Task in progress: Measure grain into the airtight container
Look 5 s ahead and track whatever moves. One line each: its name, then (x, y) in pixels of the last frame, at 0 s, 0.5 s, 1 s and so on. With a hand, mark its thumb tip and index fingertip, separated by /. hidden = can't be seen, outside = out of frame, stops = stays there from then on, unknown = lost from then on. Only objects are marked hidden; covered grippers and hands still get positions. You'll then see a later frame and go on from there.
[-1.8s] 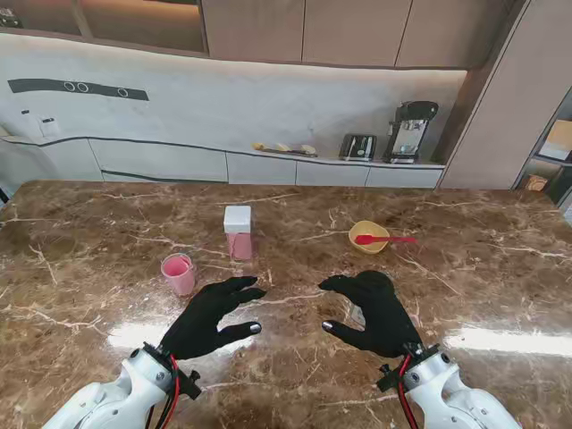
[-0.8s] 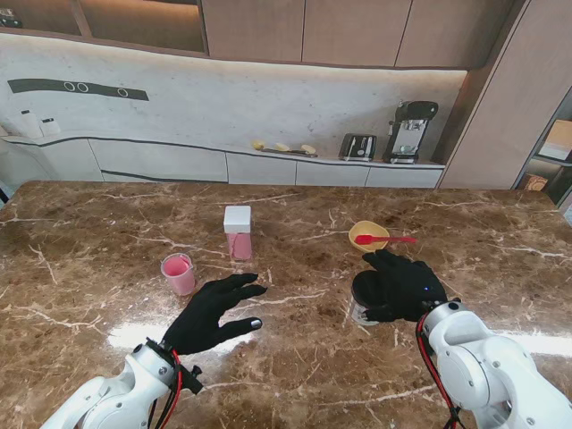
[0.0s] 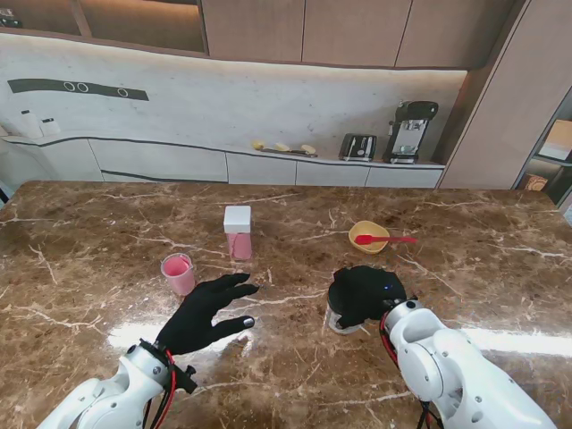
clear jar of grain: (346, 309) (292, 334) stops
round black lid: (349, 297) (293, 324) stops
left hand: (251, 322)/(257, 288) (253, 331)/(258, 297) (259, 367)/(266, 310) (276, 368)/(278, 307) (290, 361)/(284, 300) stops
right hand: (339, 325)/(336, 273) (286, 354)/(278, 299) (282, 351)/(276, 294) (282, 351)/(278, 294) (295, 354)/(279, 298) (302, 356)/(278, 301) (301, 357)/(277, 303) (301, 358)/(276, 304) (295, 350)/(277, 296) (294, 354)/(273, 289) (301, 349)/(277, 301)

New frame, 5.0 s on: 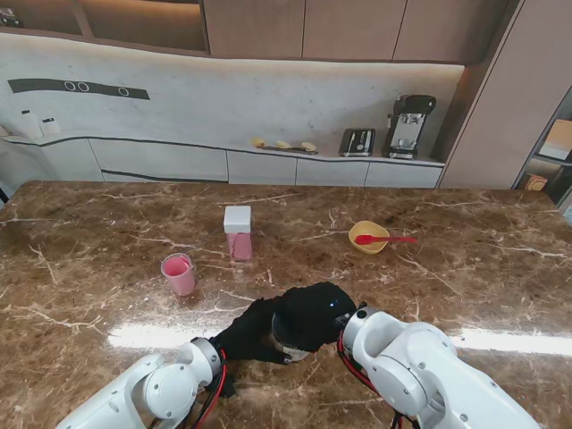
round black lid: (295, 324) (295, 324) (295, 324) (295, 324) (295, 324) (295, 324) (295, 323) (299, 315) (367, 320) (377, 333) (380, 338)
right hand: (301, 349)/(277, 301) (293, 353)/(276, 297) (293, 353)/(272, 284) (294, 352)/(271, 281) (293, 353)/(273, 291) (294, 354)/(281, 291) (298, 351)/(280, 297) (303, 343)/(273, 296) (363, 346)/(346, 296) (365, 358)/(361, 301) (366, 356)/(366, 293)

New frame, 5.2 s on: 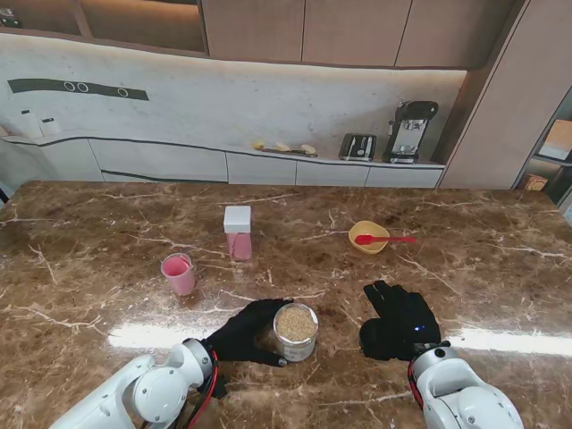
left hand: (284, 362)/(292, 300) (272, 351)/(277, 289) (267, 346)/(273, 288) (262, 340)/(268, 288) (257, 335)/(264, 288) (253, 333)/(261, 288) stops
right hand: (366, 352)/(366, 287) (373, 340)/(364, 276) (375, 308)/(368, 256) (377, 276)/(371, 236) (378, 250)/(374, 220) (377, 247)/(375, 220) (378, 246)/(376, 221) (377, 245)/(375, 222) (377, 245)/(373, 224) stops

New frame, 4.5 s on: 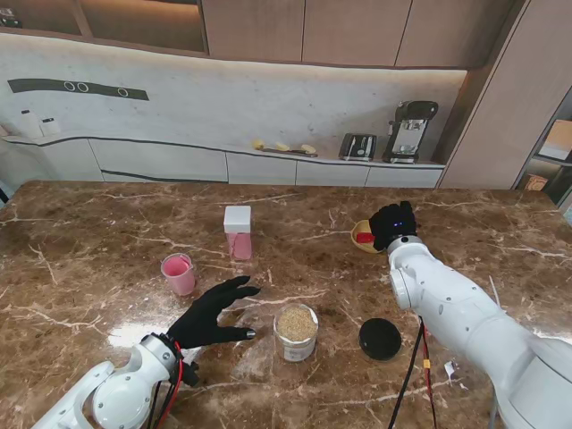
red spoon: (385, 237) (384, 237) (383, 238) (383, 237) (384, 228) (385, 227) (375, 237) (359, 255) (342, 272) (338, 279) (336, 285)
left hand: (253, 334)/(259, 290) (252, 334)/(259, 290) (252, 334)/(258, 290) (252, 334)/(258, 290) (253, 332)/(258, 290) (255, 332)/(260, 288) (252, 331)/(258, 286) (246, 329)/(252, 283) (240, 328)/(247, 279) (213, 319)/(209, 268) (180, 307)/(163, 254)
right hand: (376, 245)/(372, 225) (376, 245)/(372, 226) (376, 245)/(372, 227) (375, 245)/(371, 227) (378, 237)/(372, 218) (377, 234)/(373, 217) (368, 243)/(364, 226) (353, 260)/(349, 243) (337, 277)/(334, 260) (333, 283)/(330, 267) (331, 289)/(328, 273)

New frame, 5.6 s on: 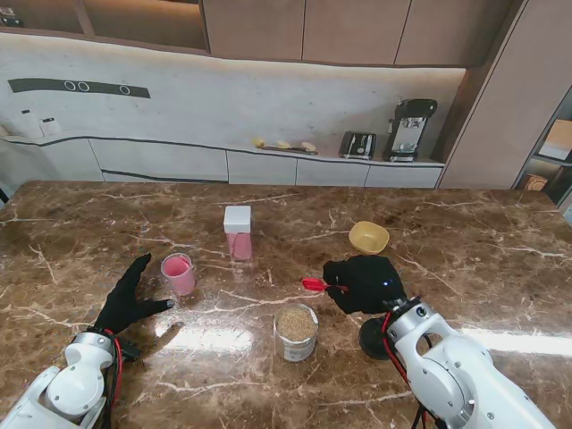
red spoon: (334, 287) (338, 286) (340, 286) (340, 285) (340, 285) (345, 284) (349, 284) (335, 296) (327, 304) (324, 308) (322, 309)
pink measuring cup: (179, 273) (179, 273) (179, 273) (180, 272) (180, 270) (180, 272) (187, 282) (206, 295) (219, 303) (227, 309) (229, 311)
left hand: (172, 303)/(149, 255) (181, 297)/(164, 250) (189, 290)/(182, 247) (192, 286)/(188, 248) (194, 284)/(179, 249) (196, 286)/(178, 255) (204, 299)/(184, 263) (222, 317)/(206, 273) (235, 326)/(218, 282) (242, 333)/(225, 288) (245, 336)/(227, 290)
right hand: (330, 291)/(326, 275) (334, 290)/(329, 274) (335, 290)/(331, 274) (334, 290)/(330, 273) (335, 289)/(331, 273) (340, 288)/(335, 273) (343, 289)/(339, 273) (328, 302)/(321, 282) (321, 312)/(314, 291) (318, 317)/(310, 294) (317, 320)/(308, 297)

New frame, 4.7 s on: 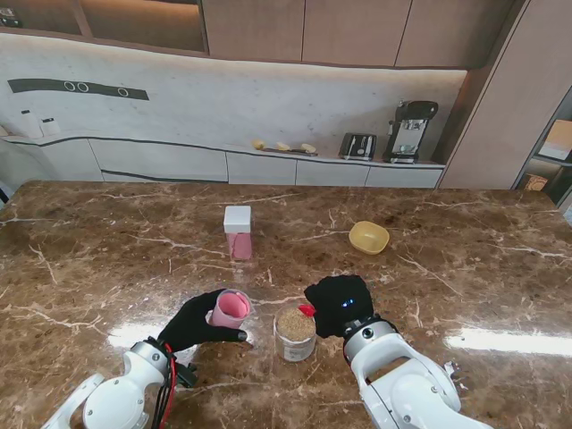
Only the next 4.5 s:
red spoon: (324, 307) (321, 310) (318, 315) (314, 319) (314, 320) (316, 319) (316, 319) (318, 320) stops
right hand: (317, 317)/(308, 294) (317, 323)/(307, 299) (315, 330)/(304, 306) (310, 333)/(300, 308) (309, 332)/(302, 307) (311, 331)/(307, 306) (312, 327)/(309, 304) (313, 327)/(311, 305) (314, 328)/(313, 306) (318, 324)/(318, 304)

